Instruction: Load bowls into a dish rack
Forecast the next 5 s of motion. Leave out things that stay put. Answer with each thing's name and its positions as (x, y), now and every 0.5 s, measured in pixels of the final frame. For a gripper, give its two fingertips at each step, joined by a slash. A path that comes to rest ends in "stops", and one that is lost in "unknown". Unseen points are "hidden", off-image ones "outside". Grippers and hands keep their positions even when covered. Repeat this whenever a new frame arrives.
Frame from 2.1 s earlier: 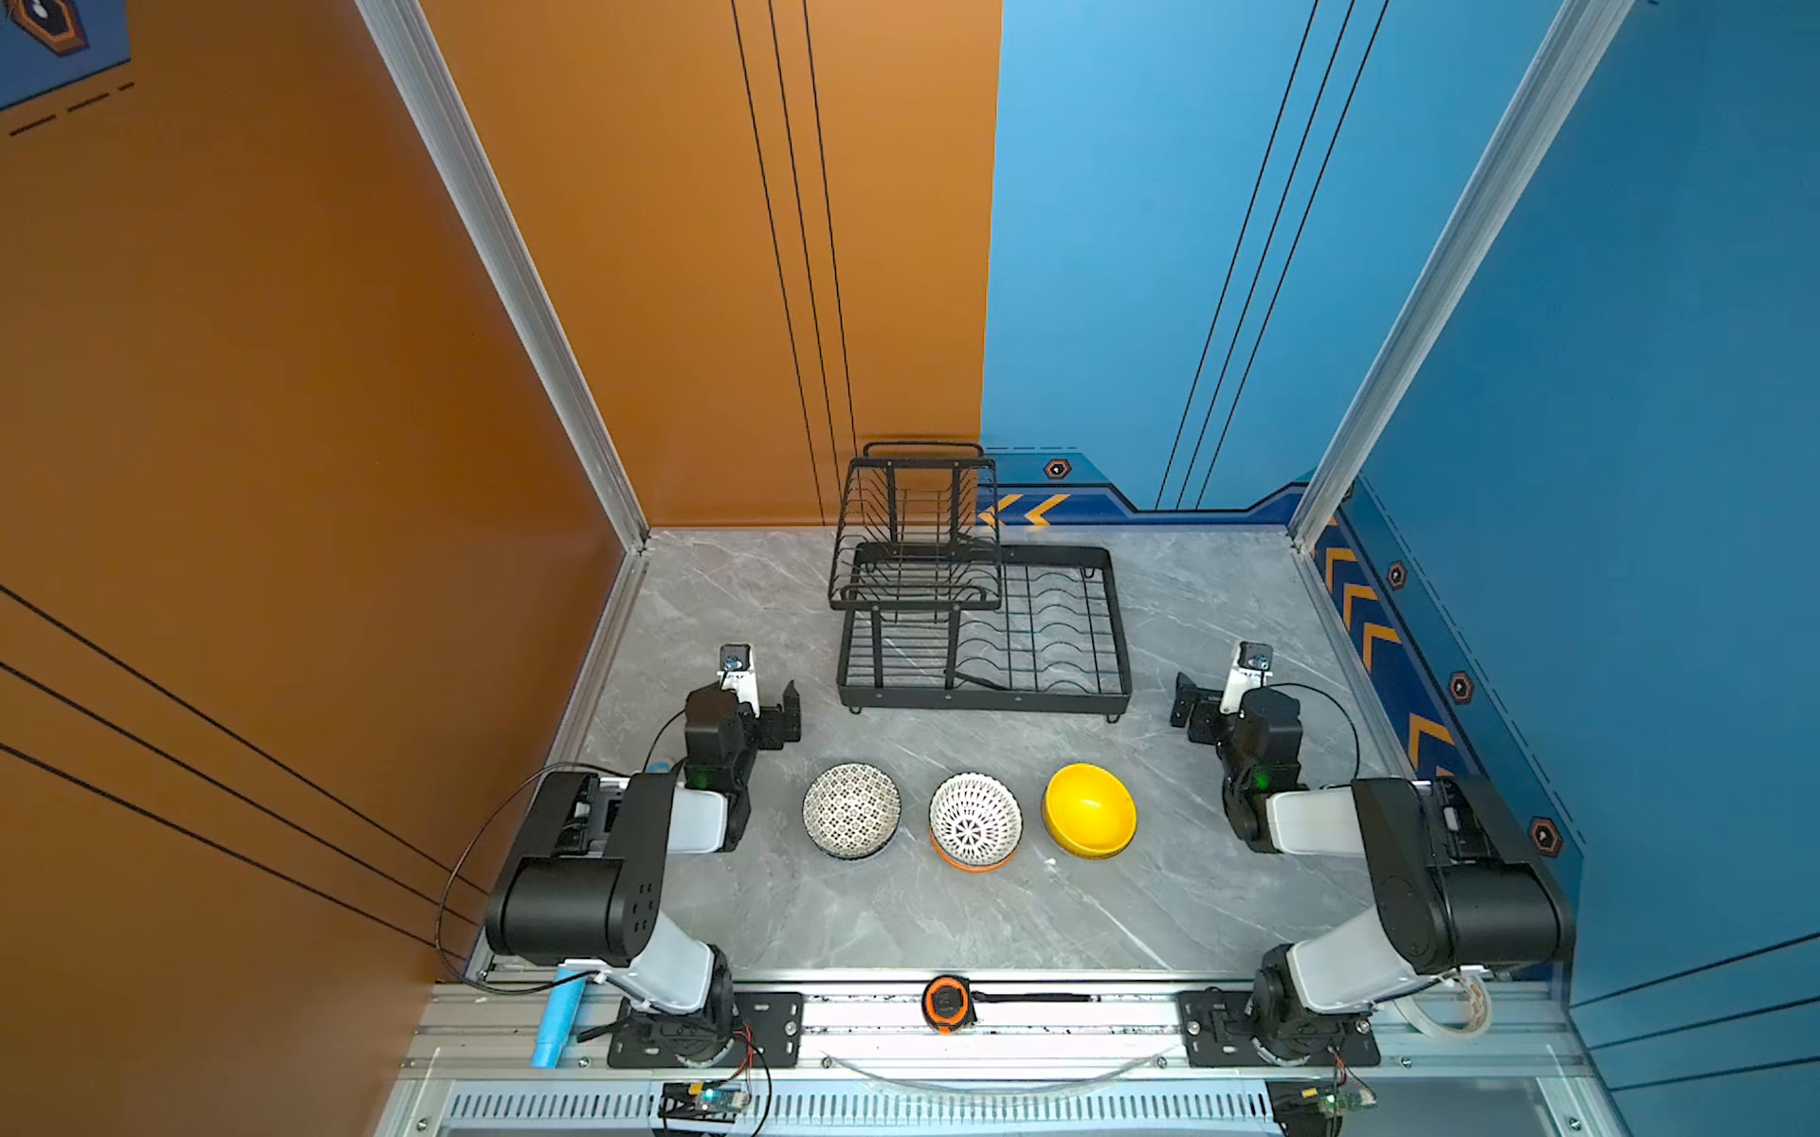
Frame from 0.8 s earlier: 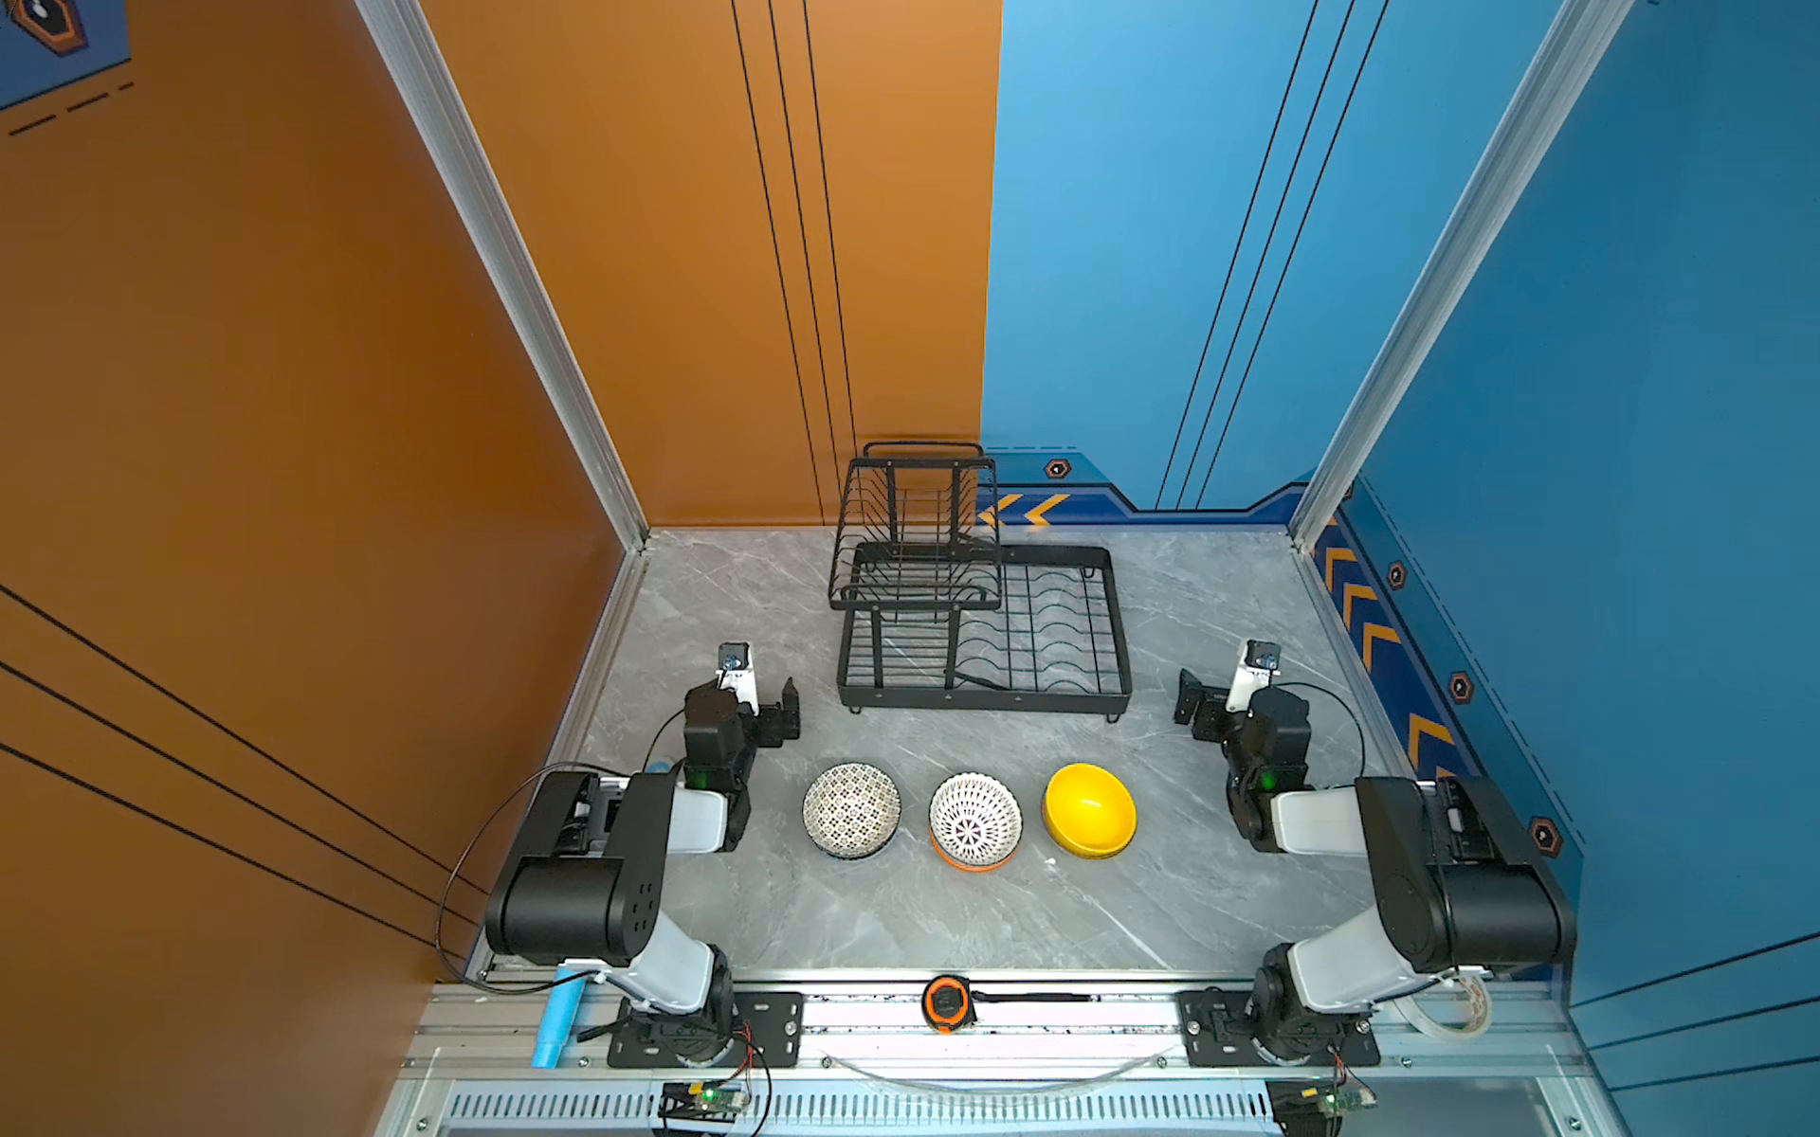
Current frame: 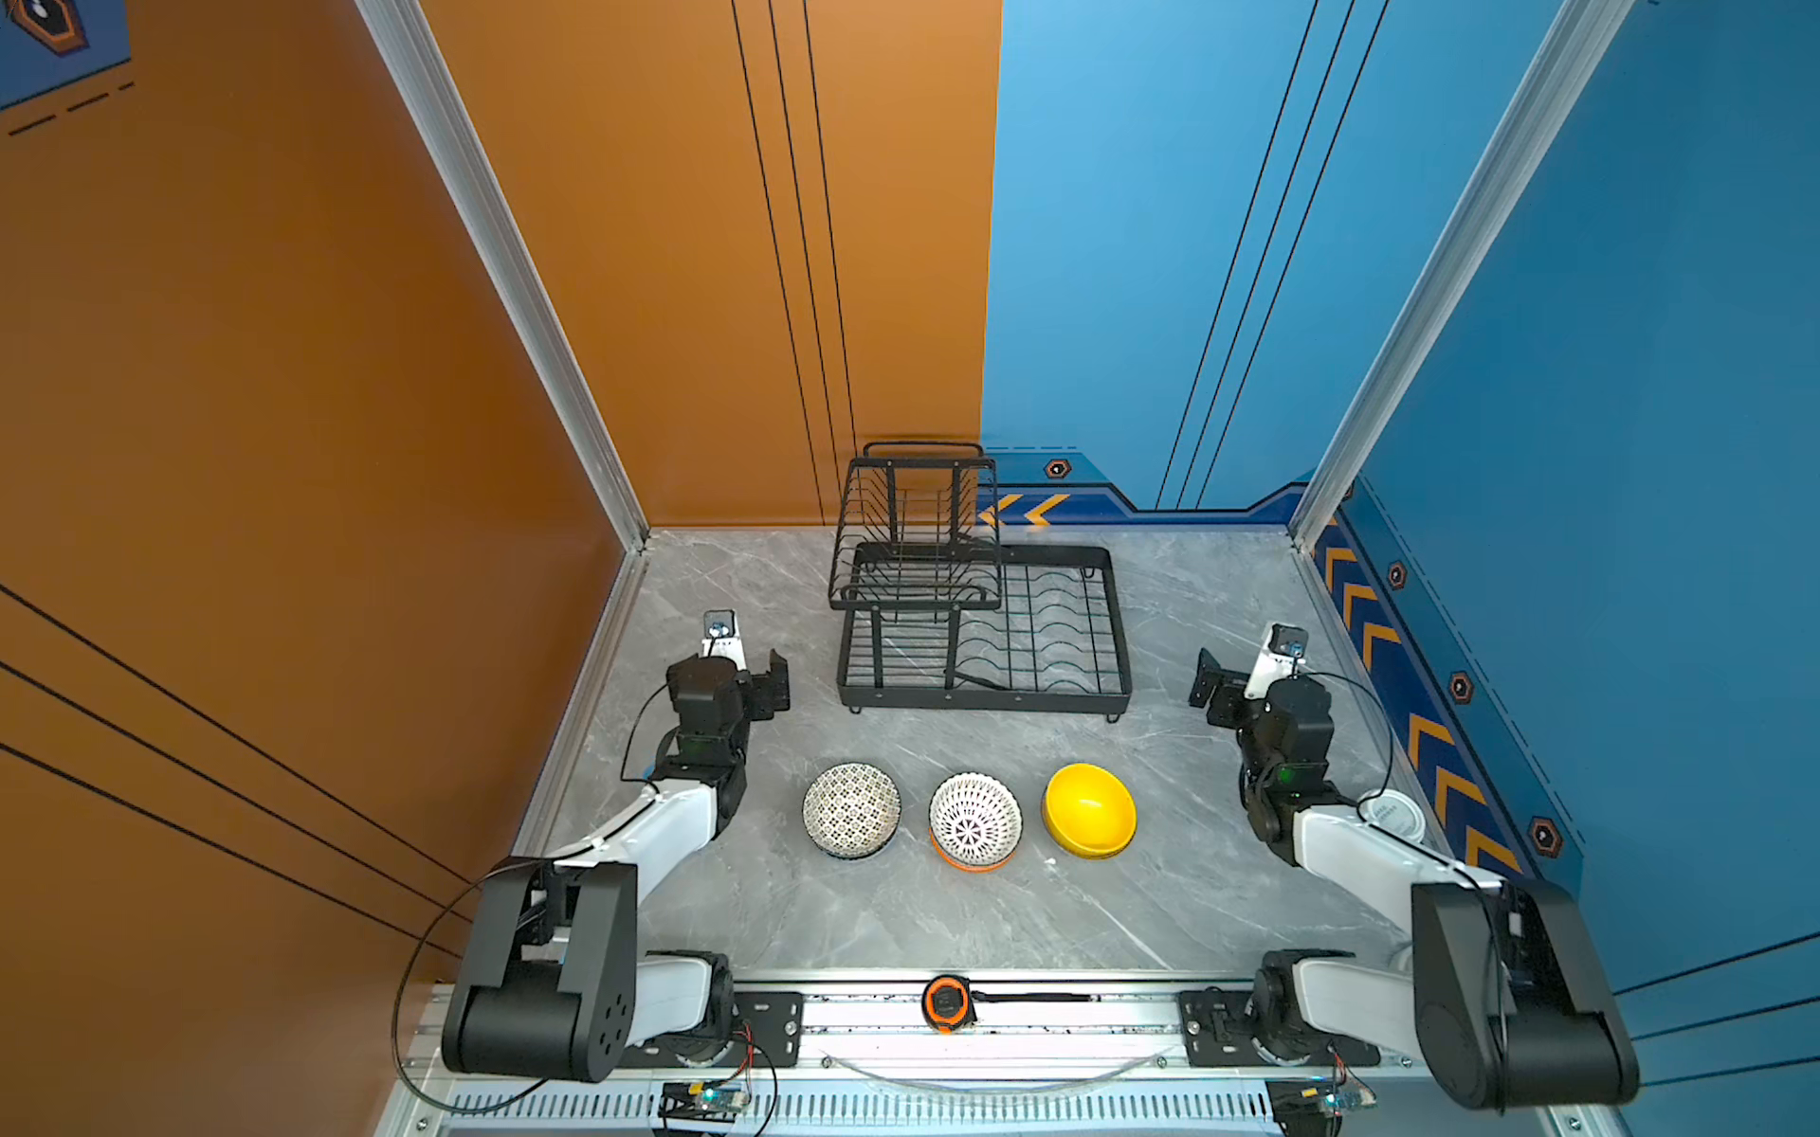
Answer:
robot's left gripper: (702, 658)/(774, 655) (708, 673)/(784, 666) (722, 744)/(799, 738) (761, 782)/(823, 780) (798, 800)/(821, 800) (806, 808)/(821, 808) (812, 803)/(816, 804) stops
robot's right gripper: (1207, 654)/(1282, 668) (1210, 609)/(1290, 625) (1183, 664)/(1261, 673) (1177, 667)/(1255, 675) stops

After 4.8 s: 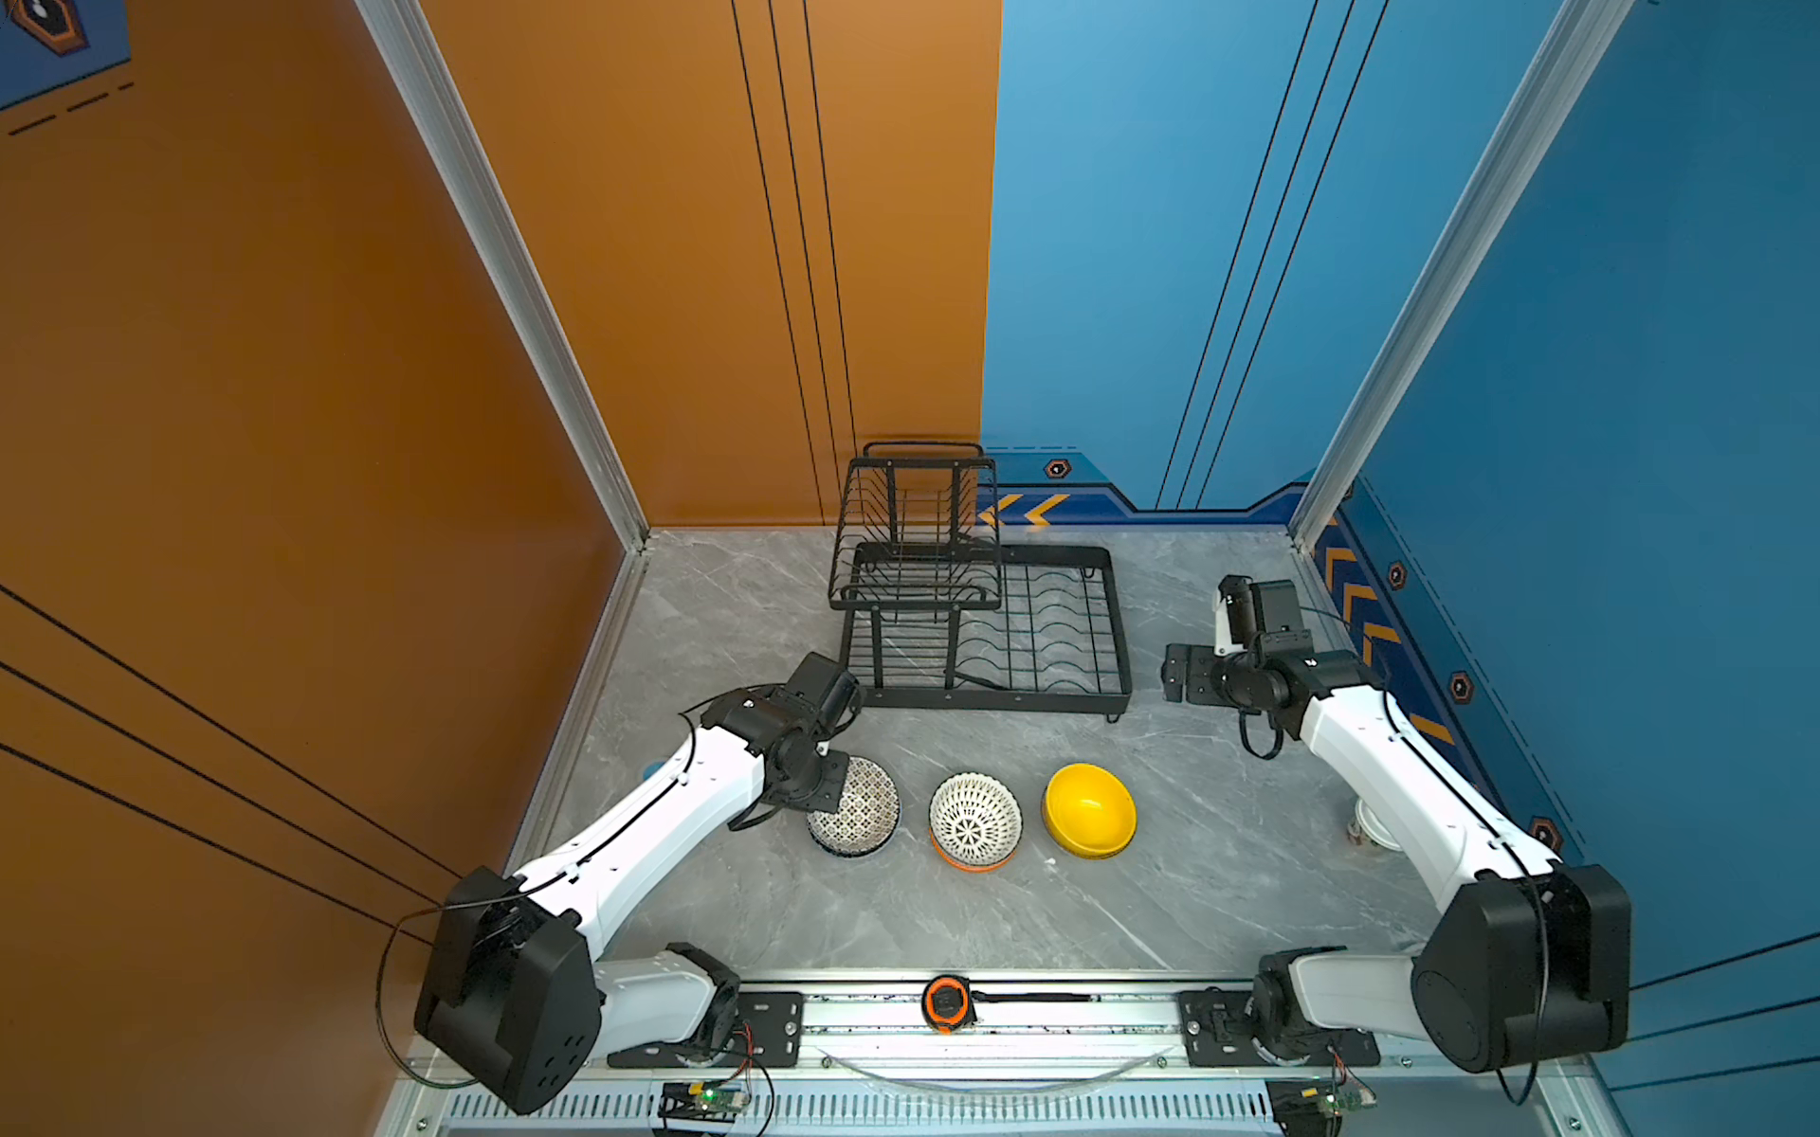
brown patterned bowl: (850, 804) (852, 806) (853, 807) (856, 807) (847, 799) (866, 749) (934, 730) (963, 716) (971, 711) (975, 711) (992, 711)
robot's left gripper: (810, 791)/(813, 792) (805, 793)/(820, 796) (807, 799)/(821, 802) (814, 799)/(818, 799) (806, 788)/(809, 789) (812, 735)/(815, 736) (895, 714)/(898, 715) (925, 694)/(928, 695) (931, 692)/(934, 693) stops
robot's right gripper: (1168, 672)/(1244, 678) (1168, 672)/(1244, 678) (1166, 672)/(1241, 679) (1165, 673)/(1241, 678) (1158, 673)/(1233, 677) (1107, 654)/(1177, 643) (1018, 667)/(1078, 640) (989, 695)/(1035, 676) (998, 698)/(1026, 688) (1006, 696)/(1019, 692) (1016, 691)/(1021, 689)

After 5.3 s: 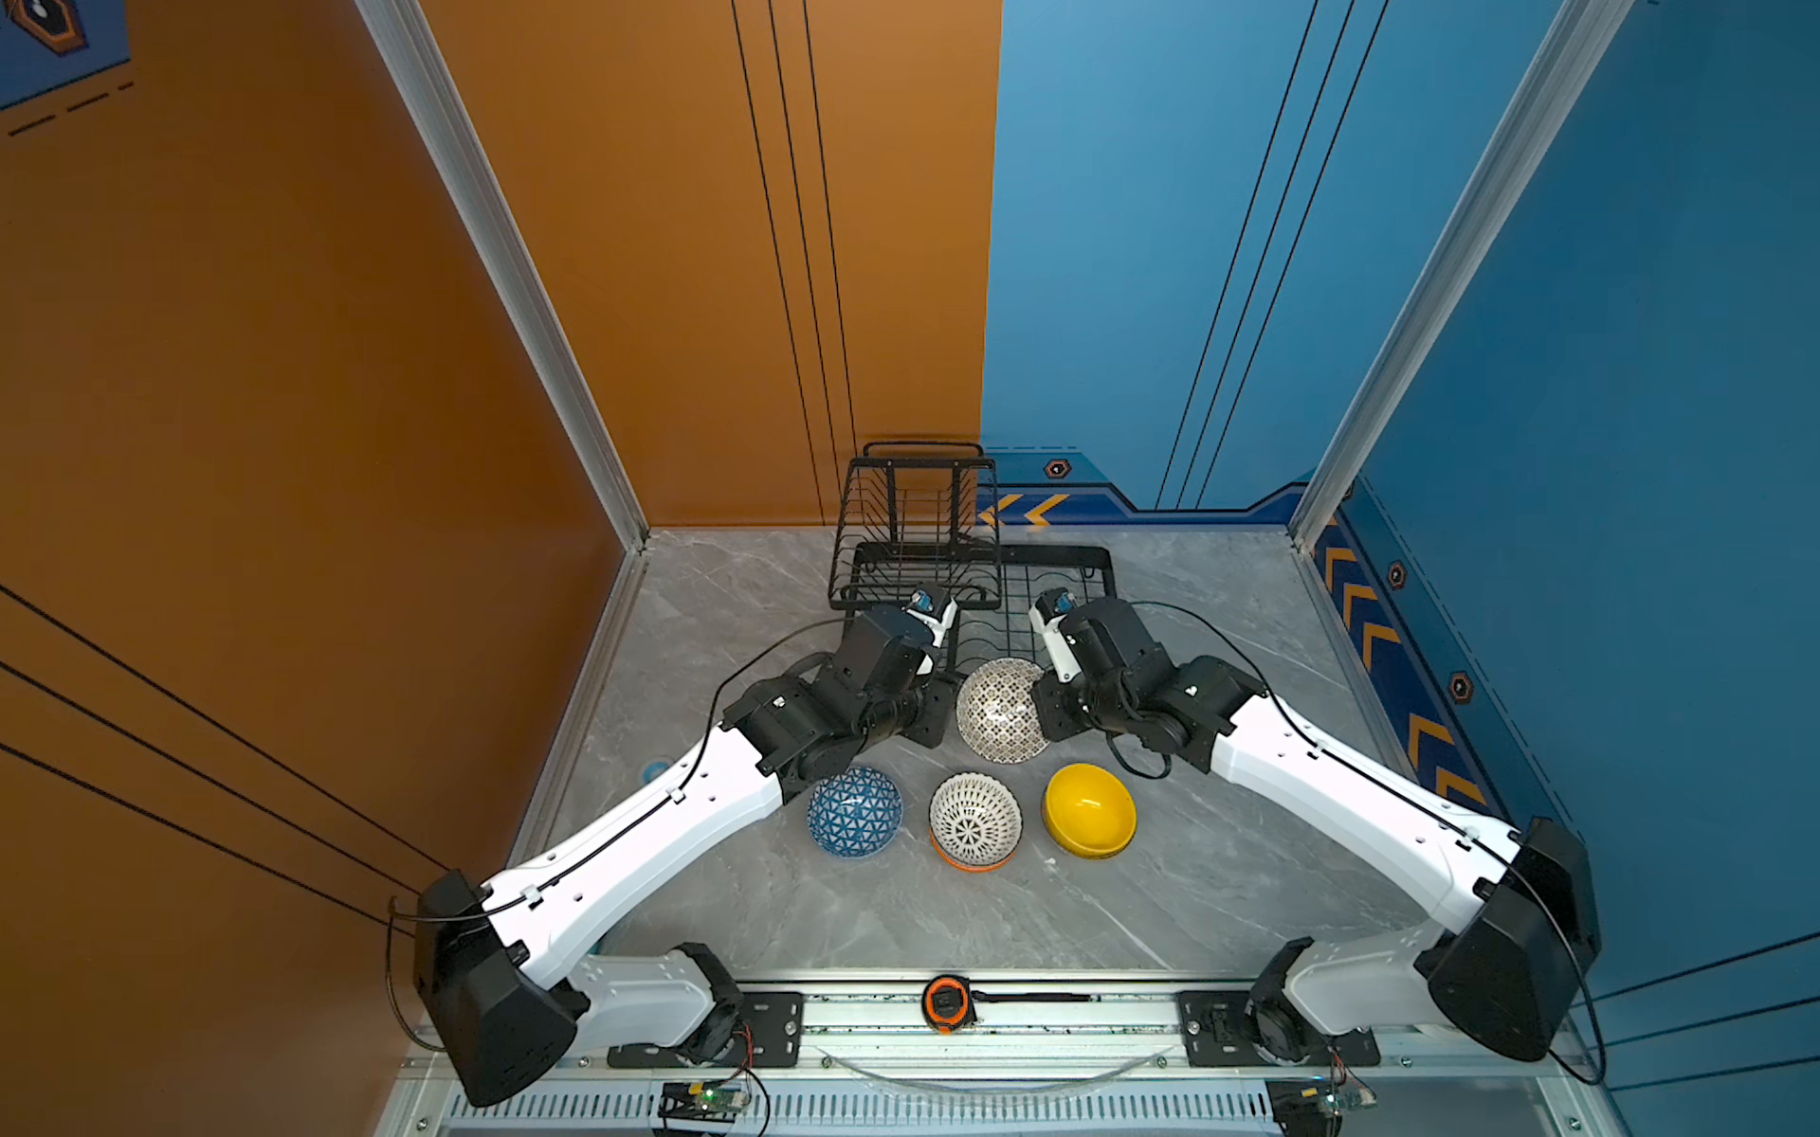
brown patterned bowl: (1004, 711) (1047, 697) (1056, 678) (1057, 646) (1050, 629) (1035, 609) (1015, 592) (996, 577) (982, 566) stops
robot's left gripper: (925, 675)/(959, 689) (856, 669)/(930, 696) (831, 681)/(904, 702) (822, 688)/(895, 709) (820, 693)/(894, 713) (817, 703)/(890, 724) (816, 706)/(889, 727) (811, 714)/(884, 735) (810, 708)/(883, 732) (813, 687)/(886, 714) (814, 686)/(887, 713)
robot's right gripper: (1038, 692)/(1042, 691) (1099, 663)/(1103, 661) (1086, 634)/(1089, 631) (1072, 613)/(1073, 610) (1063, 613)/(1064, 610) (1047, 579)/(1048, 576) (1032, 562)/(1032, 560) (1009, 554)/(1010, 551) (996, 546)/(997, 544) (993, 535)/(994, 533) (990, 532)/(991, 530)

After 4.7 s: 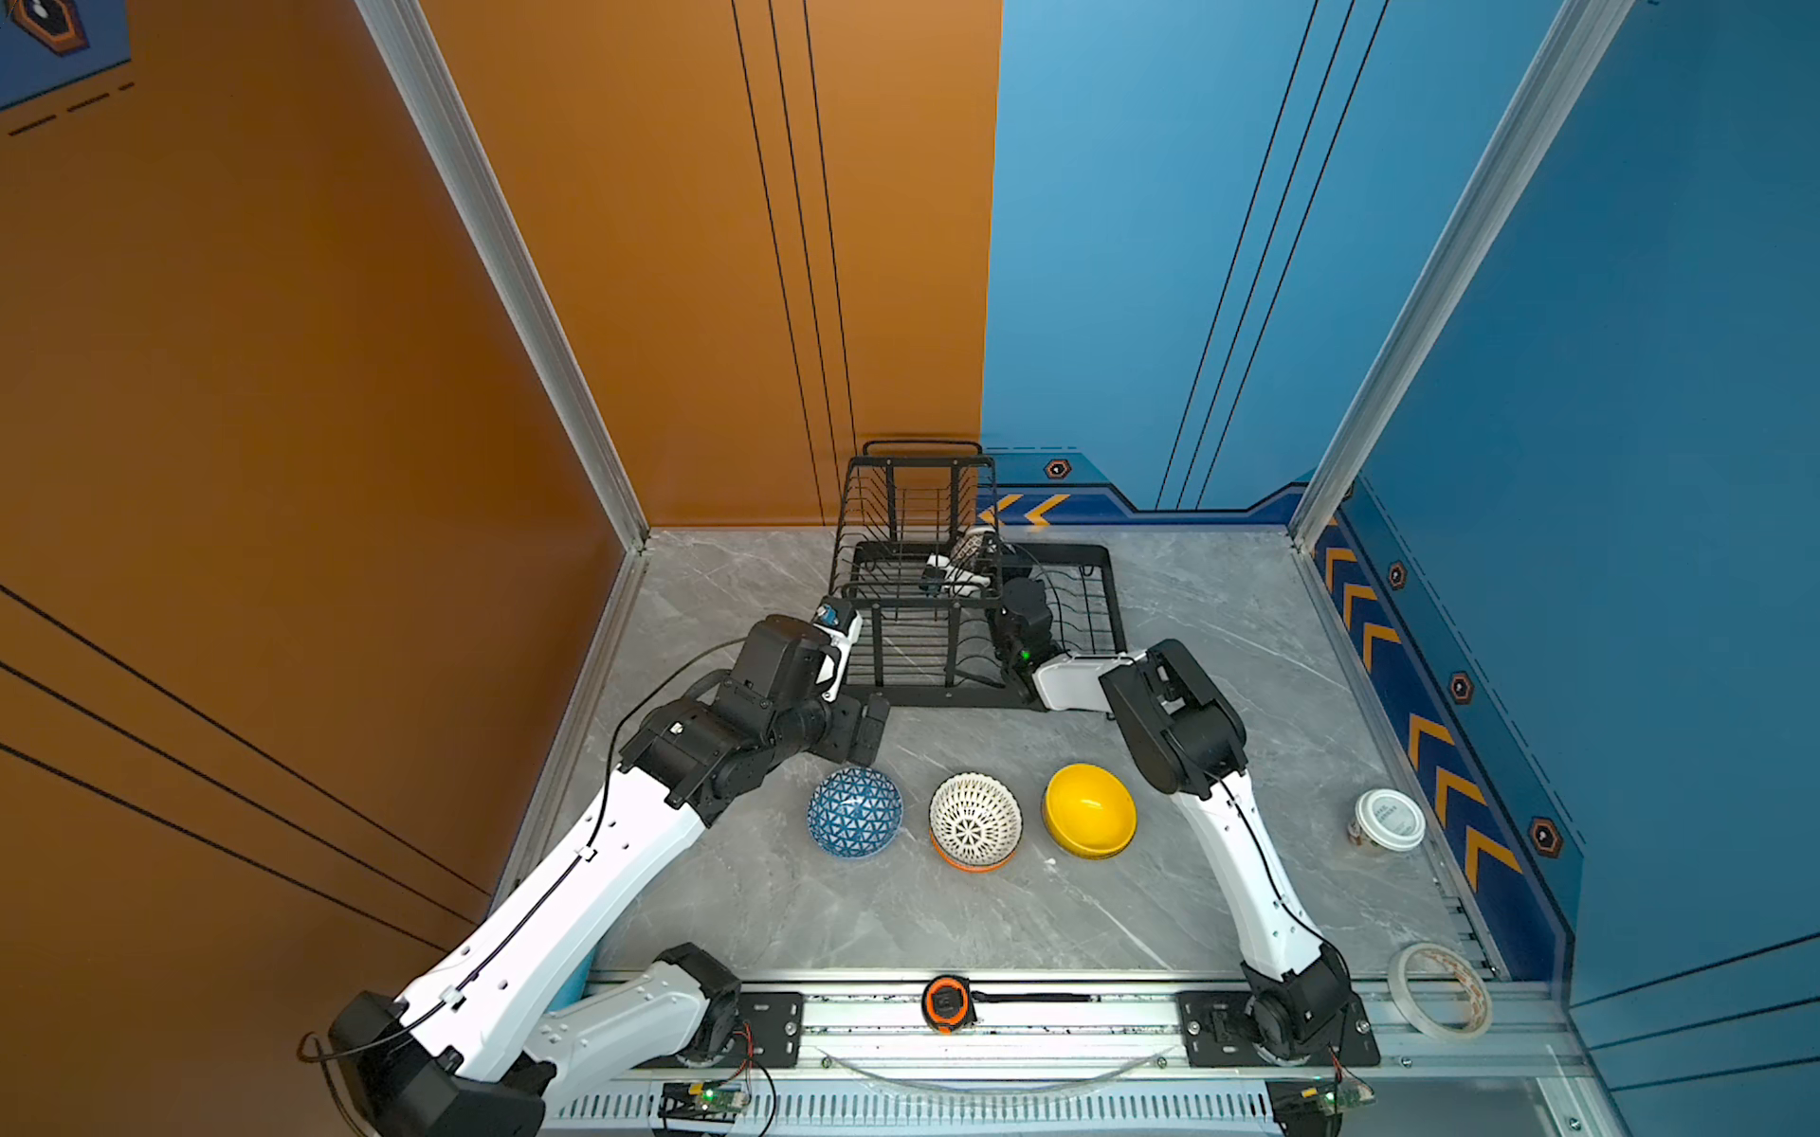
robot's left gripper: (813, 686)/(886, 712) (816, 687)/(889, 714) (817, 687)/(890, 715) (814, 685)/(888, 713) (813, 685)/(887, 713) (810, 683)/(885, 712) (810, 682)/(884, 713) (812, 675)/(885, 707) (811, 675)/(885, 707) (819, 684)/(893, 715) (829, 730)/(901, 761)
robot's right gripper: (990, 533)/(991, 531) (991, 529)/(992, 527) (995, 540)/(996, 538) (988, 555)/(989, 553) (992, 564)/(996, 553) (997, 566)/(1014, 522) (1029, 583)/(1044, 537) (1075, 572)/(1106, 526) (1106, 581)/(1169, 542) (1109, 592)/(1191, 569) (1098, 621)/(1176, 607)

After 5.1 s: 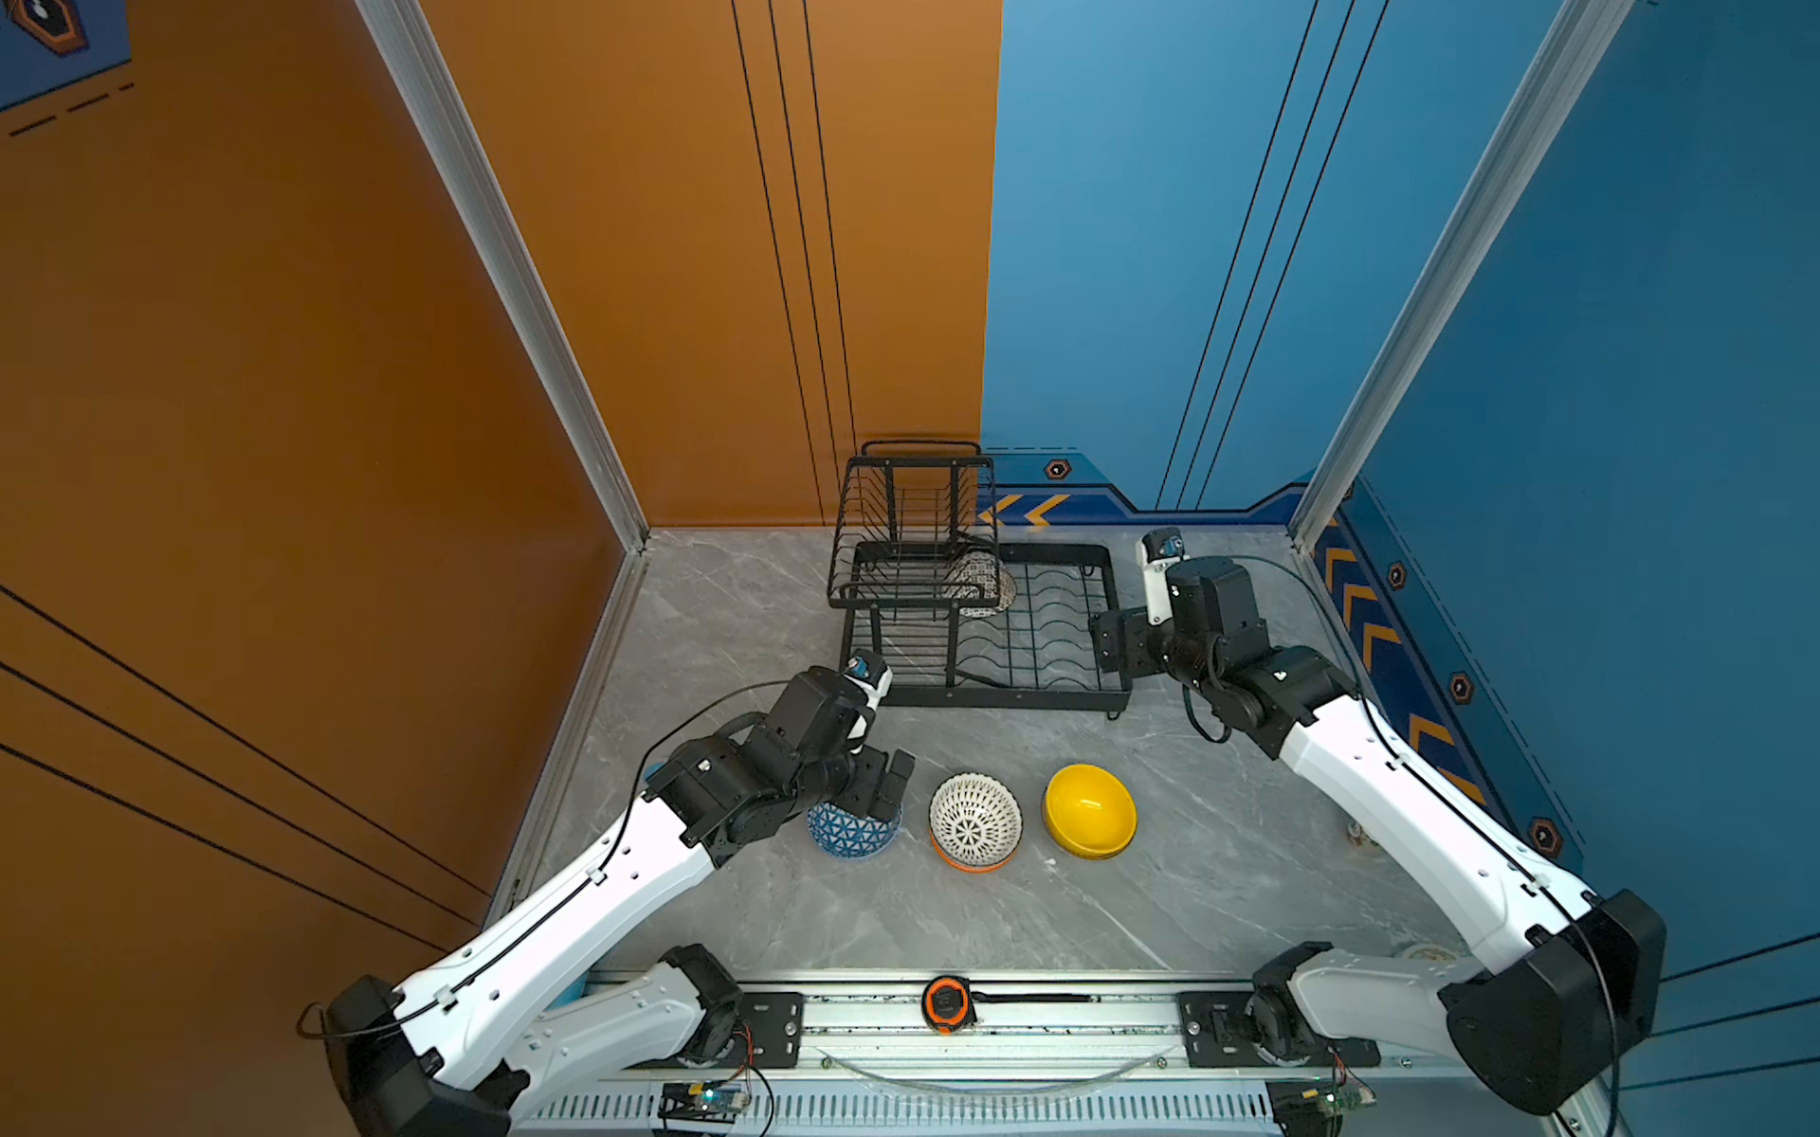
white lattice bowl: (975, 819) (975, 819) (975, 819) (975, 819) (978, 821) (975, 813) (978, 767) (980, 725) (982, 711) stops
robot's left gripper: (840, 738)/(911, 770) (891, 776)/(958, 811) (918, 792)/(964, 816) (933, 805)/(946, 812) (944, 797)/(947, 799) (939, 789)/(942, 790) (940, 741)/(944, 743) (939, 690)/(943, 692) (941, 684)/(945, 686) stops
robot's right gripper: (1096, 622)/(1173, 609) (1091, 631)/(1167, 618) (1088, 635)/(1163, 621) (1088, 635)/(1163, 622) (1088, 635)/(1163, 622) (1089, 634)/(1164, 620) (1071, 652)/(1143, 631) (1001, 691)/(1066, 659) (994, 700)/(1041, 679) (1003, 697)/(1023, 689) (1011, 686)/(1018, 684)

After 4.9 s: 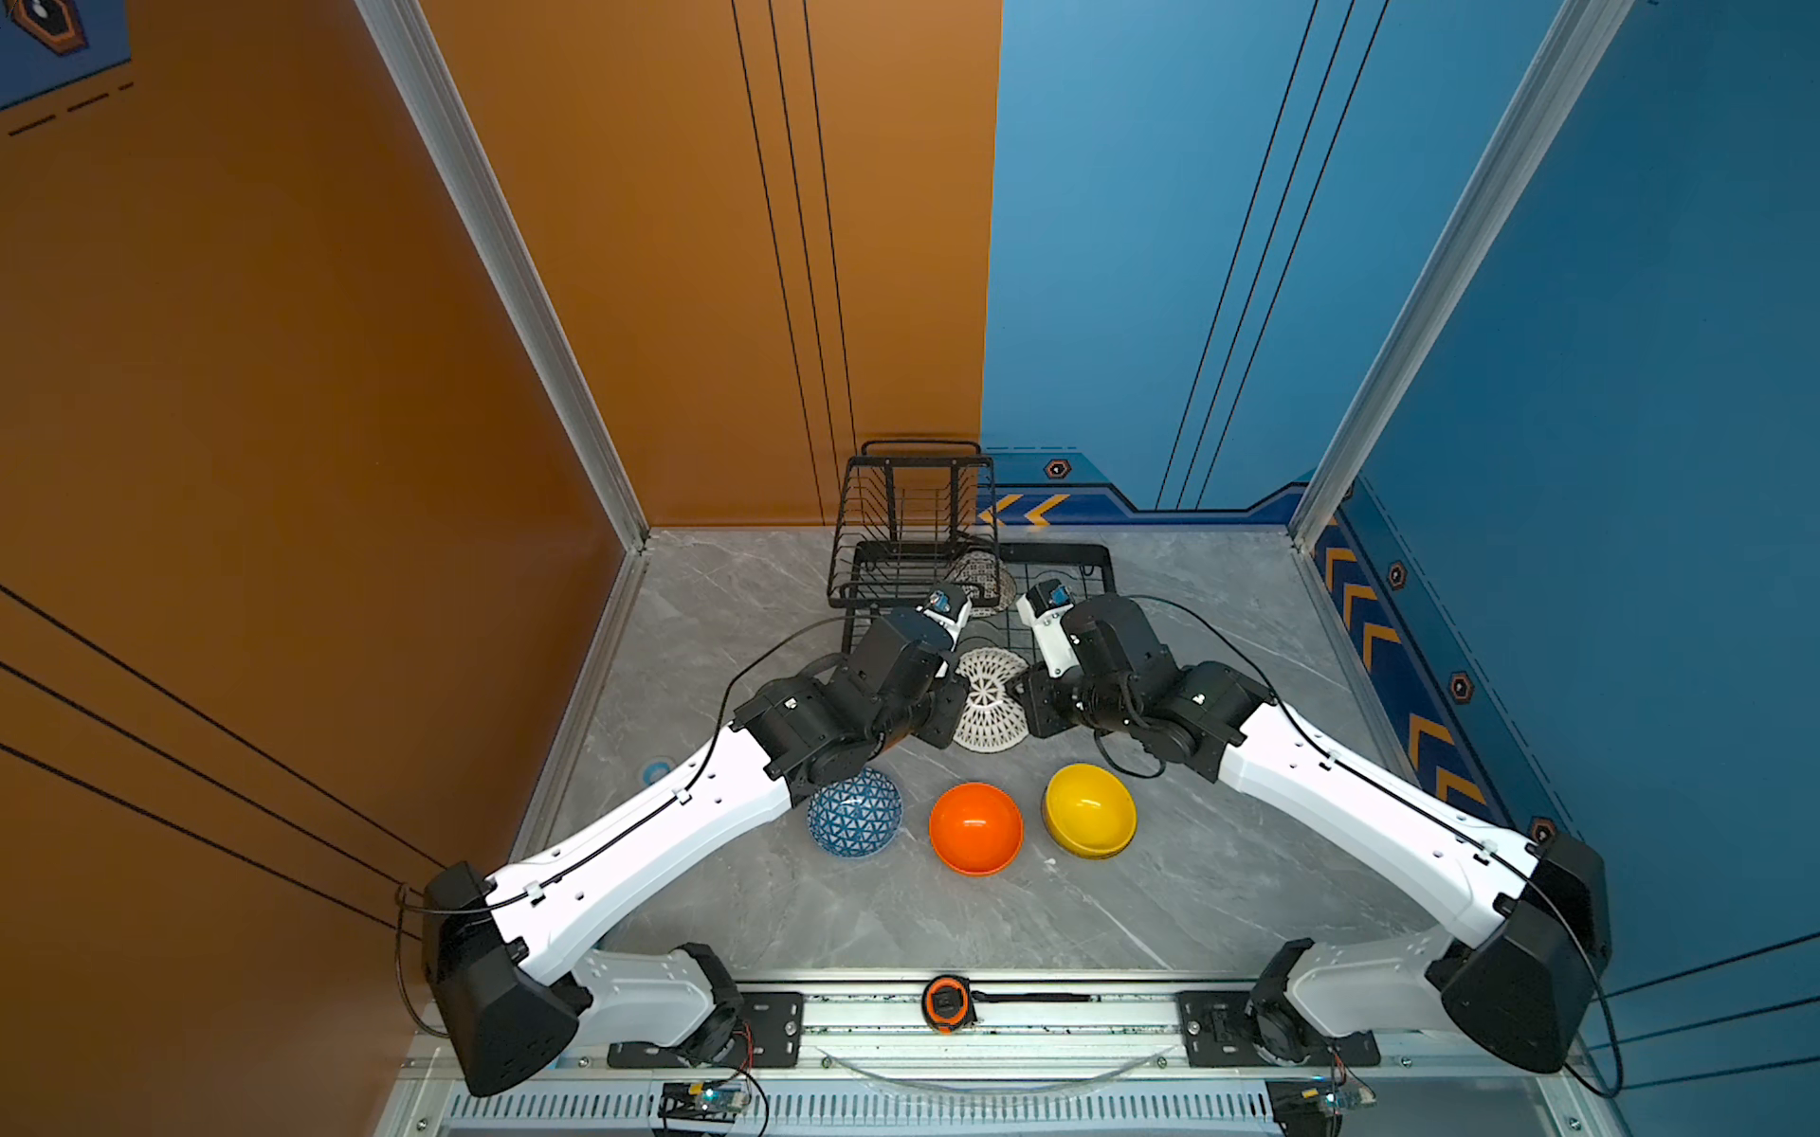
white lattice bowl: (987, 699) (992, 702) (1044, 679) (1089, 591) (1065, 537) (1055, 546) (1052, 563) (1049, 574) (1043, 578) stops
robot's left gripper: (947, 675)/(951, 677) (944, 667)/(968, 679) (905, 656)/(977, 692) (884, 656)/(956, 689) (874, 660)/(946, 692) (858, 658)/(930, 686) stops
robot's right gripper: (1010, 688)/(1017, 685) (1017, 687)/(1023, 685) (1076, 654)/(1082, 651) (1124, 568)/(1130, 564) (1093, 511)/(1097, 508) (1082, 520)/(1086, 517) (1077, 532)/(1081, 529) (1077, 545)/(1081, 542) stops

